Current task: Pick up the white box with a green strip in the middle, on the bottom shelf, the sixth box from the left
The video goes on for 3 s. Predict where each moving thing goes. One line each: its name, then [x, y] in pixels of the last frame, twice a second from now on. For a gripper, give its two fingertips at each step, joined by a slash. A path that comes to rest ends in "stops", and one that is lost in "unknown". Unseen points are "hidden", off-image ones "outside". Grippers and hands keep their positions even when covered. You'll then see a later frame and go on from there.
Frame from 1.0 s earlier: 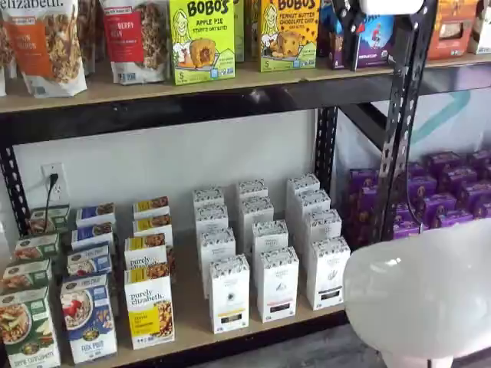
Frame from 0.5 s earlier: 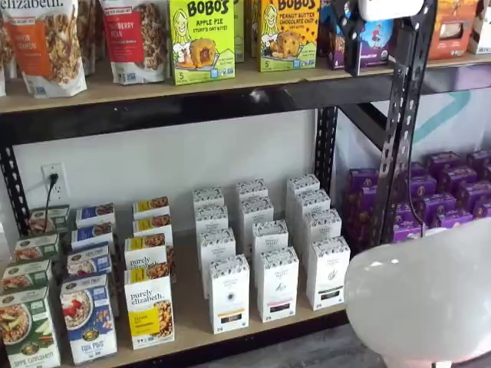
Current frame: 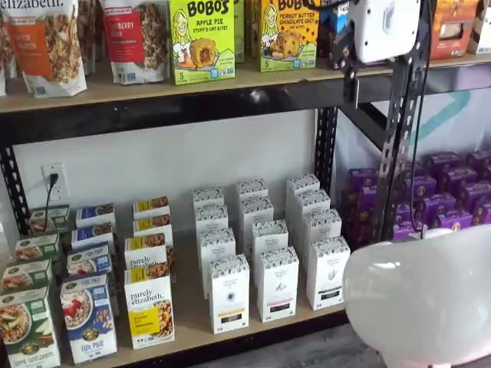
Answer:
black two-finger gripper with white body: [354, 108]/[400, 103] [344, 150]/[389, 143] [335, 182]/[378, 174] [329, 209]/[369, 201] [323, 235]/[361, 226] [318, 247]/[354, 239] [313, 259]/[347, 251]

